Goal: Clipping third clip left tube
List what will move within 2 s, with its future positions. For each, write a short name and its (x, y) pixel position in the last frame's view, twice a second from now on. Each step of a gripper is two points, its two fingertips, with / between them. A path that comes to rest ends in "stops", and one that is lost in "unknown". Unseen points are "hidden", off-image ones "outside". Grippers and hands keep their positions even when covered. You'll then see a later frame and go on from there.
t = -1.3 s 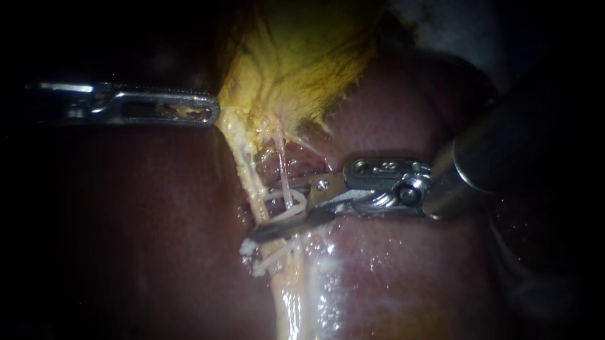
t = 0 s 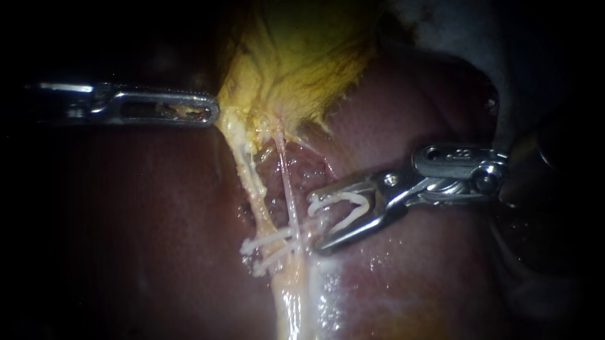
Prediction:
white plastic clip: (337, 212) (320, 211) (303, 211) (285, 215) (260, 223)
right gripper: (310, 198)/(313, 250) (295, 200)/(297, 246) (279, 201)/(281, 242) (261, 209)/(264, 245) (232, 215)/(239, 250)

